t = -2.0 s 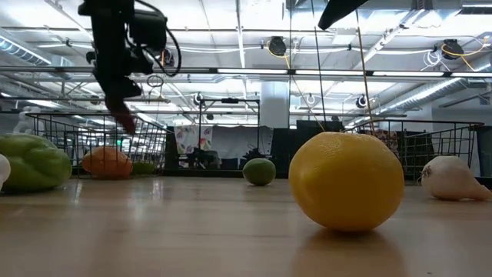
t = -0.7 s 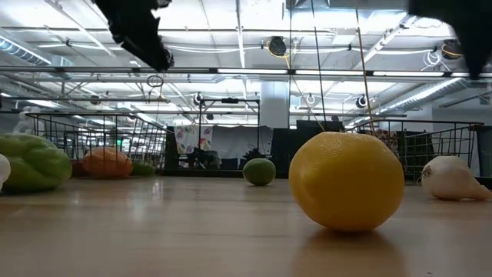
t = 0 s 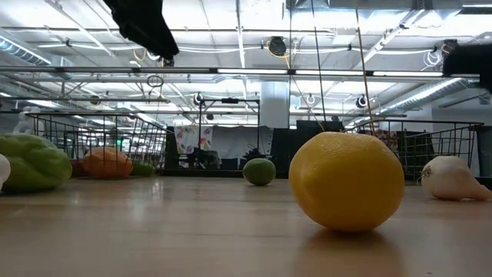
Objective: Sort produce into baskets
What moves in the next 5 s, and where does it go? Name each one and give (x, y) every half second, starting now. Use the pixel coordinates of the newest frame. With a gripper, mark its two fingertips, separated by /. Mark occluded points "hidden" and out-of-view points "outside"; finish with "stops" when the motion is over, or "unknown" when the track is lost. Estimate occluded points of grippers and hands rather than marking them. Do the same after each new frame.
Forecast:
orange carrot: hidden hidden (489, 165) (355, 64) (257, 9) (220, 21) (214, 21) (211, 21) (210, 21) (188, 36) (152, 47)
robot's left gripper: (172, 57)/(178, 53) (172, 57)/(178, 52) (173, 56)/(179, 51) (193, 34)/(196, 25) outside outside outside outside outside (185, 15)/(183, 18) (151, 20)/(151, 24)
robot's right gripper: outside outside outside (364, 29)/(349, 23) (276, 43)/(277, 36) (242, 52)/(245, 48) (232, 46)/(236, 43) (230, 47)/(233, 45) (230, 47)/(233, 45) (265, 27)/(267, 30) (305, 5)/(306, 9)

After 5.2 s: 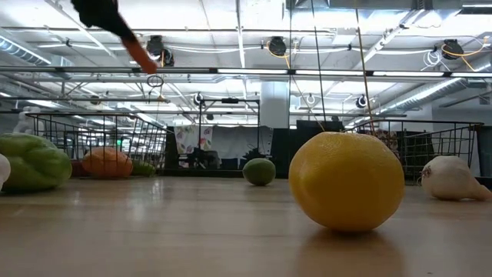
orange carrot: (137, 52) (110, 96) (92, 148) (85, 157) (89, 161) (91, 163) (91, 163) (91, 163) (91, 163) (91, 163) hidden
green chayote: (29, 163) (29, 163) (29, 163) (29, 163) (29, 163) (29, 163) (29, 163) (31, 163) (35, 163) (38, 163) (47, 164)
robot's left gripper: (134, 35)/(135, 38) (112, 77)/(114, 81) (111, 78)/(118, 86) (122, 75)/(125, 68) (77, 60)/(62, 40) (52, 97)/(32, 91) (22, 115)/(19, 105) (10, 136)/(17, 138) outside/(2, 128) (4, 119)/(9, 129) (11, 137)/(20, 152)

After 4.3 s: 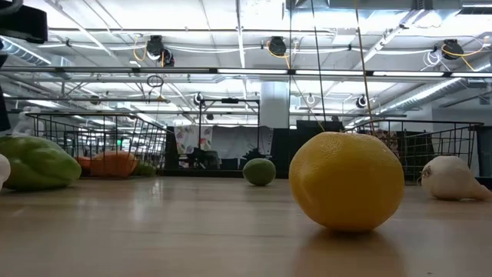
green chayote: (35, 163) (43, 163) (52, 164) (59, 164) (58, 164) (59, 164) (59, 165) (58, 165) (68, 147) (115, 84) (150, 53)
robot's left gripper: outside/(4, 131) (5, 130)/(18, 145) (55, 135)/(60, 148) (77, 118)/(90, 122) (73, 124)/(90, 122) (51, 140)/(65, 145) (52, 153)/(63, 166) (52, 168)/(60, 186) (59, 165)/(62, 182) (121, 74)/(129, 76) (143, 48)/(155, 64)

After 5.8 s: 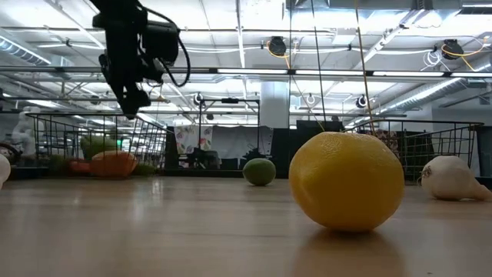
robot's left gripper: (121, 96)/(131, 117) (111, 66)/(120, 57) outside outside outside outside outside outside outside outside outside
robot's right gripper: outside outside outside/(294, 7) outside/(278, 3) outside outside outside outside outside outside outside

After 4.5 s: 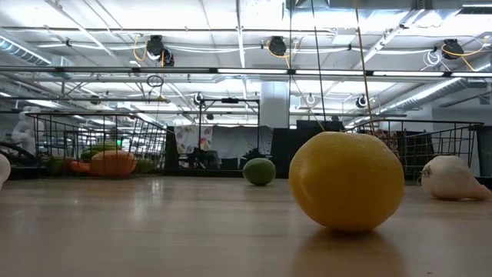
small yellow lemon: hidden hidden (194, 2) (258, 38) (323, 74) (362, 96) hidden hidden hidden hidden hidden
green lime: (259, 172) (259, 172) (259, 172) (259, 172) (259, 172) (259, 172) (259, 172) (260, 172) (261, 172) (262, 172) (265, 163)
robot's left gripper: outside outside outside outside (183, 1)/(187, 9) (192, 4)/(202, 9) (199, 17)/(213, 22) (238, 78)/(247, 78) (249, 138)/(261, 146) (250, 161)/(260, 174) (256, 170)/(261, 179)
robot's right gripper: outside outside outside (306, 59)/(296, 48) (348, 71)/(353, 65) (351, 116)/(360, 111) (348, 114)/(363, 111) (347, 41)/(353, 59) (340, 44)/(340, 61) (333, 38)/(333, 54) (331, 35)/(331, 51)

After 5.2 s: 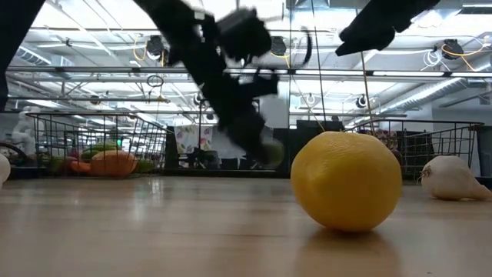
green lime: (268, 154) (282, 51) (281, 33) (281, 33) (281, 33) (293, 32) (321, 41) (355, 80) (388, 119) (416, 158) (425, 171)
robot's left gripper: (260, 155)/(265, 162) (277, 62)/(278, 52) (278, 48)/(277, 34) (278, 48)/(276, 34) (278, 47)/(276, 34) (266, 50)/(267, 35) (237, 15)/outside (232, 9)/outside (233, 8)/outside (233, 9)/outside (245, 21)/(249, 4)
robot's right gripper: (340, 39)/(336, 54) (344, 50)/(321, 50) (298, 49)/(288, 28) (286, 42)/(280, 19) (285, 38)/(281, 24) (290, 42)/(288, 26) (317, 42)/(320, 24) (366, 81)/(374, 72) (387, 127)/(399, 119) (380, 131)/(396, 121) (349, 50)/(358, 64)

